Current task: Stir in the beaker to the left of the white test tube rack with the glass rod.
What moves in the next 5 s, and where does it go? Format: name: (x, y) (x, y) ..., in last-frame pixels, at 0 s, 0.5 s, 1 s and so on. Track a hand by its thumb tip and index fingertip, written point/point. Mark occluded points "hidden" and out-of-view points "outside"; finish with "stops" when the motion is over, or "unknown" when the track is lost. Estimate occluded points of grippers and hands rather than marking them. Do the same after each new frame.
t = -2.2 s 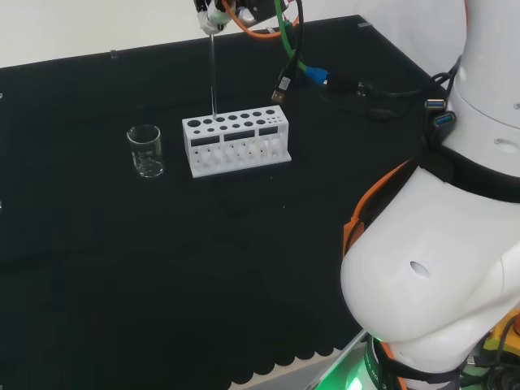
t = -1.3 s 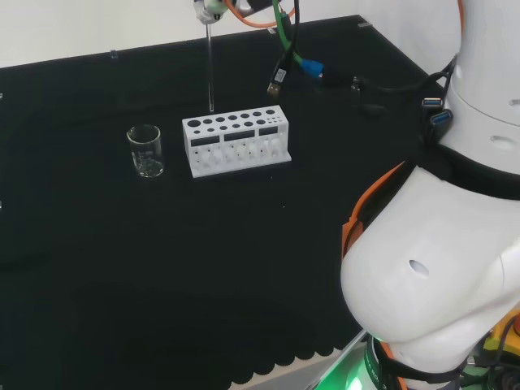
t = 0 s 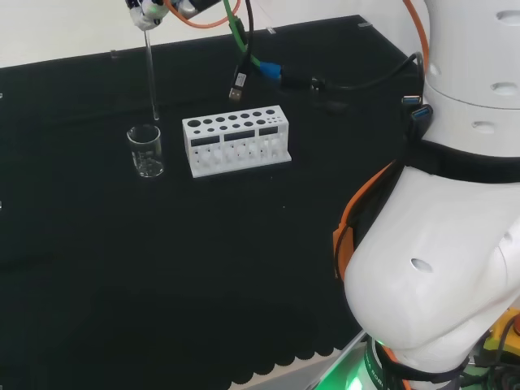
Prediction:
glass rod: (151, 72) (141, 76) (128, 82) (132, 85) (141, 94) (145, 107) (144, 112) (139, 114) (139, 111) (147, 111) (153, 113)
robot hand: (150, 24)/(141, 25) (138, 27)/(129, 28) (124, 33)/(115, 34) (128, 37)/(119, 38) (136, 47)/(128, 48) (143, 63)/(134, 63) (141, 69)/(132, 70) (135, 70)/(126, 71) (136, 67)/(127, 67) (146, 67)/(138, 68) (155, 70)/(146, 71)

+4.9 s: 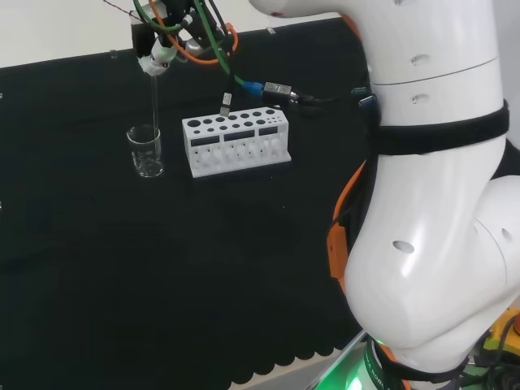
glass rod: (155, 112) (144, 116) (133, 120) (132, 116) (141, 114) (140, 118) (139, 121) (132, 120) (130, 117) (132, 116) (134, 117)
robot hand: (158, 69)/(149, 70) (143, 74)/(134, 75) (130, 78)/(121, 79) (127, 73)/(118, 74) (136, 72)/(127, 73) (135, 76)/(126, 77) (134, 80)/(125, 81) (126, 79)/(117, 80) (124, 74)/(115, 75) (127, 73)/(118, 74) (129, 75)/(120, 75)

